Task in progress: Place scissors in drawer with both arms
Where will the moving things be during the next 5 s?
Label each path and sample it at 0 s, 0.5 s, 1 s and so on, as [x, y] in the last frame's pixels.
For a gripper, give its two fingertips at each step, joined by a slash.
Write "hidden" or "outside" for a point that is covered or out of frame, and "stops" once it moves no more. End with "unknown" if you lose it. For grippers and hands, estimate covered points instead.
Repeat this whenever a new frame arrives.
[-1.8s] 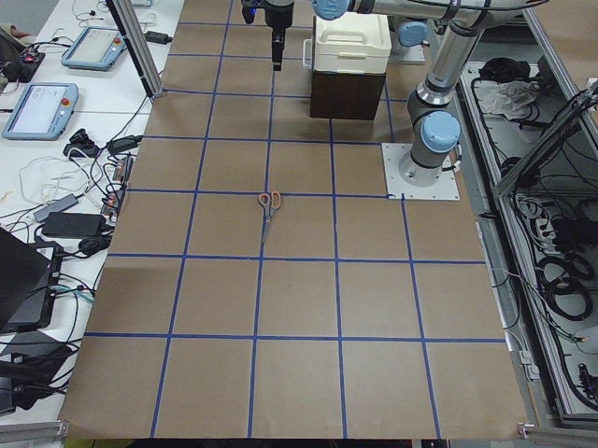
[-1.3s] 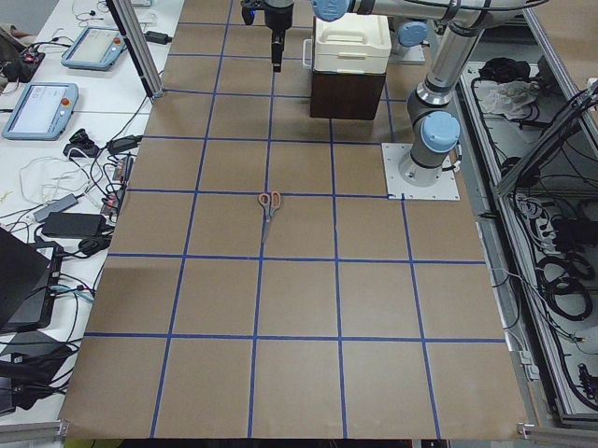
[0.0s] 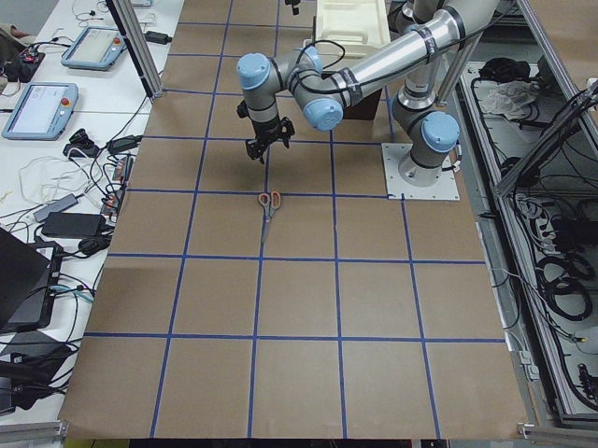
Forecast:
wooden drawer with white handle: [333, 61] [333, 61] [333, 61] [333, 61] [333, 61] [333, 61] [332, 61] [328, 61] [325, 61] [315, 61] [306, 61]
robot's left gripper: [263, 163]/[286, 148] [253, 197]/[280, 191] [248, 210]/[274, 213] [252, 213]/[277, 217] [255, 215]/[280, 219] [260, 214]/[284, 217] [263, 213]/[283, 215] [268, 213]/[279, 215] [268, 213]/[278, 215] [265, 213]/[275, 215] [257, 211]/[267, 214]
robot's right gripper: [297, 17]/[290, 8] [298, 28]/[280, 24] [298, 39]/[277, 42] [300, 48]/[279, 53] [305, 51]/[284, 57] [310, 54]/[290, 60] [311, 56]/[292, 61] [306, 58]/[290, 63] [301, 57]/[283, 62] [289, 59]/[271, 63] [279, 59]/[261, 63]

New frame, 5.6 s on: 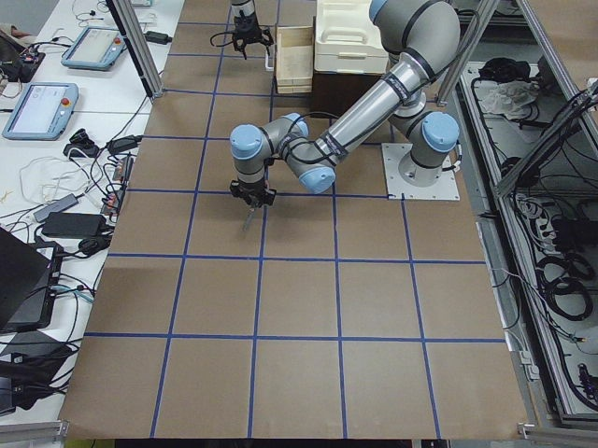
orange-handled scissors: [252, 207] [250, 200] [247, 192] [245, 173] [249, 141] [254, 109] [267, 87] [279, 66] [288, 56] [292, 58] [294, 61]
robot's left gripper: [251, 204]/[261, 206] [249, 201]/[259, 203] [247, 197]/[258, 199] [242, 173]/[253, 175] [243, 141]/[254, 143] [250, 109]/[261, 109] [264, 81]/[275, 80] [278, 62]/[288, 62] [282, 57]/[292, 56] [287, 58]/[296, 56] [290, 61]/[298, 60]
robot's right gripper: [270, 58]/[250, 61] [263, 59]/[242, 62] [257, 62]/[236, 64] [250, 50]/[228, 51] [260, 16]/[238, 13] outside outside outside stops

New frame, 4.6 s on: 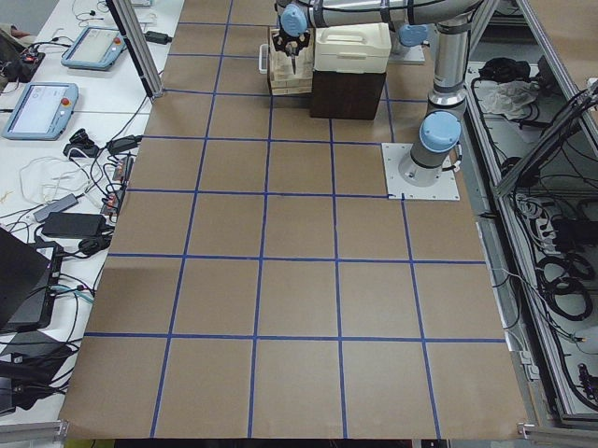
robot's left gripper: [288, 58]/[297, 57] [290, 63]/[299, 61] [292, 67]/[301, 66] [287, 62]/[302, 60] [278, 55]/[294, 52] [263, 57]/[281, 51] [265, 68]/[280, 58] [277, 69]/[287, 55] [291, 68]/[295, 49] [299, 71]/[299, 51] [297, 74]/[297, 56]

